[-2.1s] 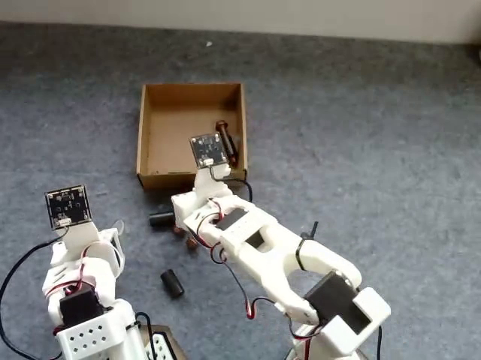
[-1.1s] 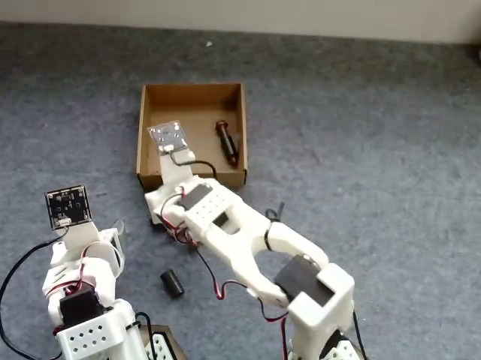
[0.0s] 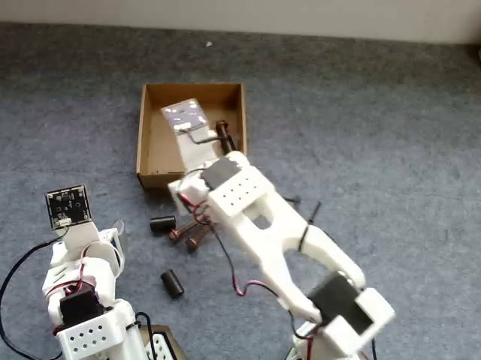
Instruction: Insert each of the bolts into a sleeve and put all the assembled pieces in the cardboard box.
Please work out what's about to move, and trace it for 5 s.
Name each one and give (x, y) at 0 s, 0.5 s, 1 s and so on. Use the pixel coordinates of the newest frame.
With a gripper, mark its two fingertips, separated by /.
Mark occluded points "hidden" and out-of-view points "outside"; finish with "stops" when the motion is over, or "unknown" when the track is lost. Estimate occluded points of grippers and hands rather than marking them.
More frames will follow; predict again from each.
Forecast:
black sleeve: hidden hidden hidden hidden (313, 165) (318, 164) (324, 163) stops
black sleeve: (163, 223) (163, 223) (163, 223) (163, 223) (163, 223) hidden hidden hidden hidden (158, 210) (158, 210)
copper bolt: (207, 229) (207, 229) (207, 229) (207, 229) (207, 229) (207, 229) (207, 229) (203, 226) (176, 215) (123, 221) (108, 233)
copper bolt: (193, 223) (193, 223) (193, 223) (193, 223) (193, 223) hidden hidden hidden (186, 219) stops
left gripper: (101, 229)/(120, 222) (101, 229)/(120, 222) (101, 229)/(120, 222) (101, 229)/(120, 222) (122, 214)/(145, 212) (160, 210)/(186, 220) (191, 218)/(213, 235) (196, 219)/(210, 231) (170, 212)/(181, 217) (112, 221)/(127, 221) (75, 236)/(106, 229)
right gripper: (188, 209)/(207, 199) (213, 231)/(230, 220) (233, 248)/(248, 237) (243, 238)/(258, 229) (279, 191)/(294, 192) (306, 162)/(322, 170) (313, 158)/(329, 169) stops

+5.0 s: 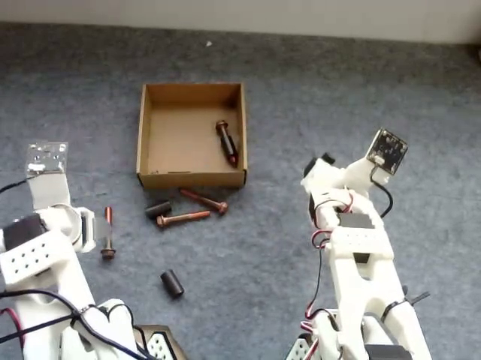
black sleeve: (324, 163) (324, 163) (324, 163) (324, 163) (324, 163) (324, 163) (324, 163) (324, 163) (297, 175) (269, 188) (234, 196)
copper bolt: (108, 233) (108, 233) (118, 231) hidden (169, 220) (168, 220) (168, 220) (168, 218) (174, 186) (179, 154) (194, 165)
copper bolt: (183, 218) (183, 218) (183, 218) (204, 200) stops
copper bolt: (204, 200) (204, 200) (204, 200) (214, 195) stops
left gripper: (75, 236)/(106, 229) (64, 236)/(85, 248) (102, 239)/(120, 251) (168, 208)/(184, 218) (160, 206)/(179, 217) (159, 211)/(180, 222) (159, 211)/(177, 221) (167, 208)/(178, 214) (170, 179)/(184, 184) (172, 151)/(189, 154) (188, 157)/(206, 160)
right gripper: (313, 158)/(329, 169) (313, 158)/(329, 169) (313, 158)/(329, 169) (313, 158)/(329, 169) (313, 158)/(329, 169) (313, 158)/(329, 169) (313, 158)/(329, 169) (313, 158)/(329, 169) (286, 173)/(303, 177) (259, 188)/(277, 186) (223, 199)/(242, 189)

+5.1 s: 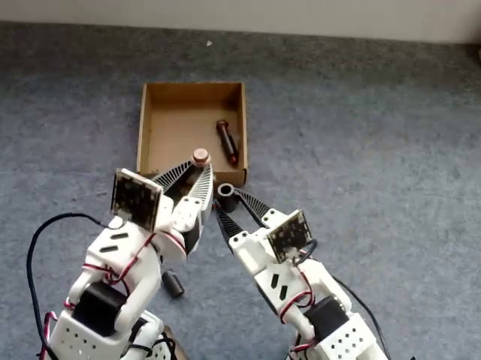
black sleeve: (227, 197) (223, 202) (222, 204) (222, 203) (231, 200) (231, 187) (224, 169) (204, 141) (210, 146) (207, 152) (198, 159)
copper bolt: (198, 169) (207, 176) (215, 184) (221, 194) (231, 194) (231, 182) (224, 164) (204, 137) (207, 140) (202, 145) (192, 151)
left gripper: (192, 160)/(210, 163) (201, 167)/(219, 170) (207, 176)/(231, 183) (212, 187)/(243, 201) (182, 177)/(219, 188) (143, 187)/(179, 192) (105, 214)/(135, 213) (105, 214)/(135, 213) (105, 214)/(135, 213) (82, 219)/(109, 211) (73, 220)/(99, 211)
right gripper: (215, 201)/(235, 190) (212, 206)/(230, 194) (210, 208)/(228, 195) (210, 207)/(230, 194) (219, 200)/(240, 189) (220, 186)/(241, 178) (213, 169)/(234, 161) (195, 139)/(213, 133) (202, 148)/(221, 142) (191, 206)/(213, 193) (176, 263)/(197, 246)

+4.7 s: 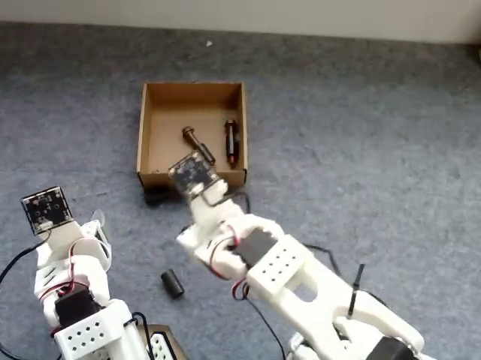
black sleeve: (206, 155) (193, 161) (191, 162) (191, 162) (191, 162) (191, 162) (191, 162) (191, 162) (191, 162) hidden hidden
black sleeve: (172, 283) (172, 283) hidden hidden hidden hidden (224, 214) (300, 186) (329, 173) stops
copper bolt: (200, 147) (187, 154) (184, 155) (184, 155) (184, 155) (184, 155) (184, 155) (184, 155) (184, 155) hidden (186, 154)
left gripper: (73, 220)/(99, 211) (73, 220)/(99, 211) (73, 220)/(99, 211) (73, 220)/(99, 211) (73, 220)/(99, 211) (73, 220)/(99, 211) (86, 216)/(112, 210) (145, 202)/(171, 210) (191, 197)/(204, 220) (210, 190)/(217, 210) (217, 190)/(222, 213)
right gripper: (186, 229)/(210, 214) (170, 286)/(189, 268) (165, 292)/(184, 275) (165, 291)/(183, 276) (165, 288)/(182, 277) (172, 272)/(188, 262) (216, 217)/(233, 211) (289, 187)/(307, 192) (319, 171)/(335, 181) stops

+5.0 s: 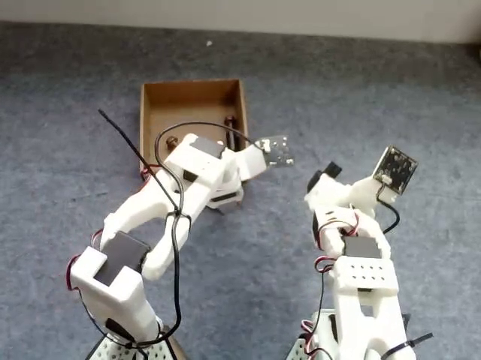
black sleeve: (329, 173) (329, 173) (329, 173) (329, 173) (315, 178) (289, 182) (262, 185) (218, 205) (204, 211) (204, 211) hidden
copper bolt: hidden hidden hidden hidden hidden hidden (201, 183) (194, 188) (191, 184) (199, 189) (195, 191)
left gripper: (217, 190)/(222, 213) (220, 188)/(224, 206) (220, 189)/(222, 200) (225, 165)/(229, 176) (221, 148)/(230, 158) (210, 159)/(225, 165) (199, 175)/(219, 178) (189, 169)/(212, 181) (182, 166)/(207, 175) (191, 169)/(216, 180) (186, 169)/(216, 177)
right gripper: (319, 171)/(335, 181) (319, 171)/(335, 181) (319, 171)/(335, 181) (319, 171)/(335, 181) (304, 177)/(322, 185) (279, 183)/(297, 185) (251, 188)/(270, 183) (207, 214)/(225, 200) (195, 218)/(210, 200) (196, 218)/(212, 200) (196, 214)/(214, 191)

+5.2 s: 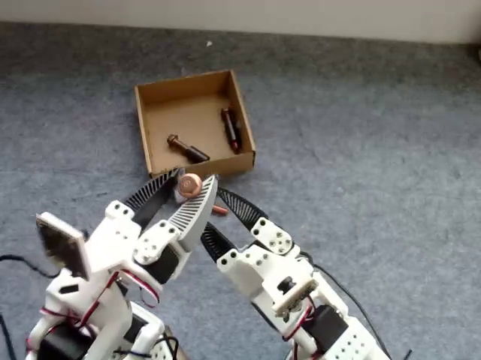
black sleeve: hidden (200, 209) (224, 187) (240, 182) (245, 182) (237, 189) hidden hidden hidden hidden (219, 142)
copper bolt: (192, 191) (196, 196) (225, 179) (240, 175) (245, 176) (236, 184) hidden hidden hidden hidden (219, 142)
left gripper: (182, 168)/(216, 175) (176, 173)/(225, 189) (177, 178)/(230, 198) (135, 198)/(163, 205) (108, 215)/(121, 214) (105, 224)/(117, 223) (101, 225)/(114, 224) (98, 226)/(111, 224) stops
right gripper: (196, 212)/(214, 187) (195, 214)/(207, 186) (216, 195)/(237, 179) (230, 187)/(250, 176) (234, 186)/(254, 179) (224, 190)/(244, 183) (208, 172)/(236, 165) (192, 154)/(227, 146) (177, 167)/(207, 157) (162, 188)/(185, 174) (150, 205)/(167, 188)

